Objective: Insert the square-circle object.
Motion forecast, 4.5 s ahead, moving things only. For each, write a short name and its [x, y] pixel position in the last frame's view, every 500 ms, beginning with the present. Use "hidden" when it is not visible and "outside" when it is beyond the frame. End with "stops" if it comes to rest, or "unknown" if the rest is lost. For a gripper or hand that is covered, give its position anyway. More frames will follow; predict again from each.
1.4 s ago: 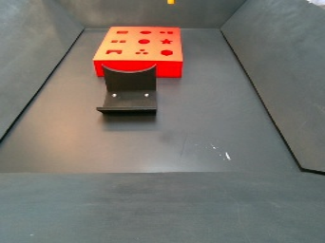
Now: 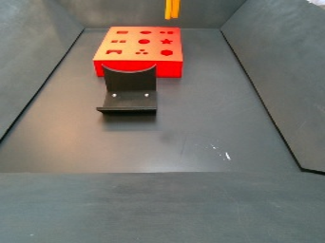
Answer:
yellow square-circle peg: [172, 6] [171, 6] [169, 6] [167, 6] [166, 8] [168, 10] [170, 11] [171, 12] [171, 14] [170, 16]

